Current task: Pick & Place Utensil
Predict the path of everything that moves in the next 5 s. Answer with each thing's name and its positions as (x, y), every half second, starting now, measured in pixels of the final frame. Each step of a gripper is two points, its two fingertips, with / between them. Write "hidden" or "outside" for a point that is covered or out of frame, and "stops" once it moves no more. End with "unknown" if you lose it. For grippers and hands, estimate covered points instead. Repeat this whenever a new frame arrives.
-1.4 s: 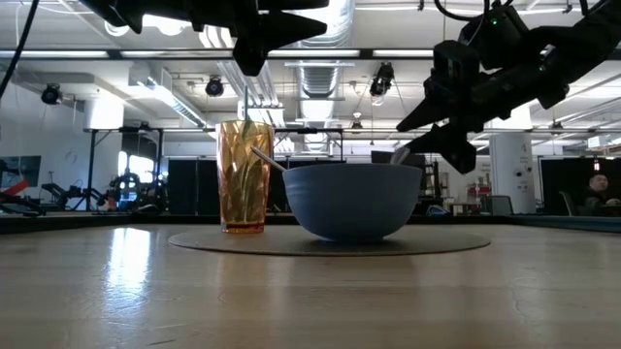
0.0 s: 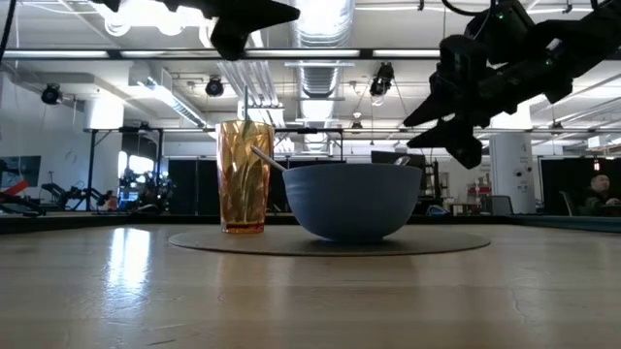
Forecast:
robot's left gripper: (296, 13)/outside (249, 8)/outside (199, 36)/(198, 35) (155, 54)/(155, 54) (146, 33)/(146, 33) (130, 32)/(130, 32) (130, 58)/(130, 57) (136, 80)/(136, 80) (139, 89)/(138, 89) stops
robot's right gripper: (404, 126)/(407, 144) (420, 71)/(418, 90) (455, 4)/(443, 27) outside outside outside (514, 20)/(514, 20) (483, 58)/(483, 58) (475, 92)/(475, 92) (473, 119)/(473, 119) (472, 127)/(472, 127)

